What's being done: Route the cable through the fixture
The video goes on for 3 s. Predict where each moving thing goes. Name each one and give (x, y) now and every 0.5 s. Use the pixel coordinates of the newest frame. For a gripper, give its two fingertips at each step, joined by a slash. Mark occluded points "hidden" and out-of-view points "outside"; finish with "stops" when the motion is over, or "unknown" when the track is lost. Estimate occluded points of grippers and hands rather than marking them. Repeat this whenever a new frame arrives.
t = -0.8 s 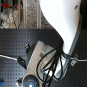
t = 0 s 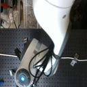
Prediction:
white cable: (43, 58) (43, 57) (43, 57) stops
robot gripper: (36, 57)/(35, 59) (33, 54)/(32, 56) (29, 52)/(28, 54) (31, 54)/(30, 56) (33, 54)/(32, 56) (33, 53)/(32, 55) (33, 52)/(32, 54)

